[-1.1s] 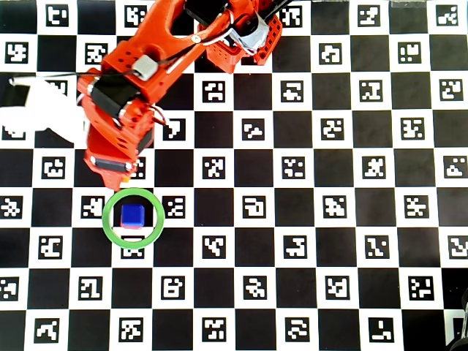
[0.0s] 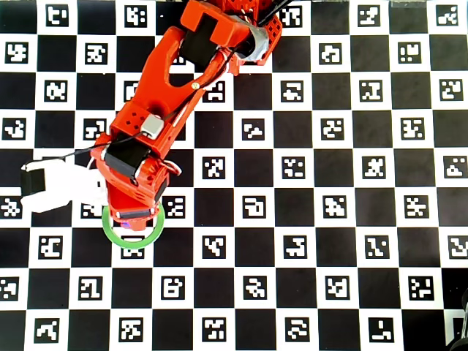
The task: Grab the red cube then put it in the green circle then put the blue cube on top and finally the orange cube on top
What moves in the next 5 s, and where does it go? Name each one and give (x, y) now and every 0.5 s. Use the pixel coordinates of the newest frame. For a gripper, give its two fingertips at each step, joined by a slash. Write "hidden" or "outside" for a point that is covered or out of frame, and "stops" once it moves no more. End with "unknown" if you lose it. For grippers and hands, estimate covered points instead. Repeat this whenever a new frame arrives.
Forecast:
red robot gripper: (137, 224)/(138, 201) (129, 226)/(130, 203) (126, 227)/(128, 204) (129, 224)/(130, 201) (129, 224)/(130, 201) (129, 224)/(130, 200) (126, 237)/(129, 200) (122, 260)/(128, 200) (136, 233)/(142, 178) (149, 205)/(156, 156) (166, 177)/(172, 138)

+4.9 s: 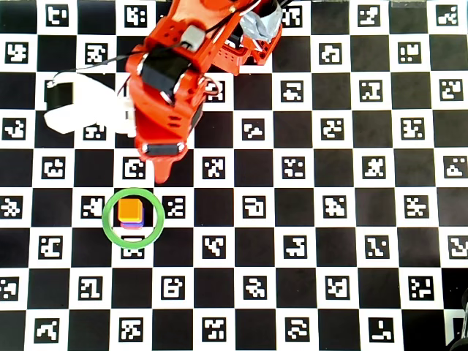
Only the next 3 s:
red robot gripper: (160, 183)/(167, 139) (189, 153)/(191, 136) (211, 145)/(210, 140) (224, 146)/(223, 141) (231, 137)/(229, 134) (232, 130)/(229, 129) (232, 130)/(228, 129)

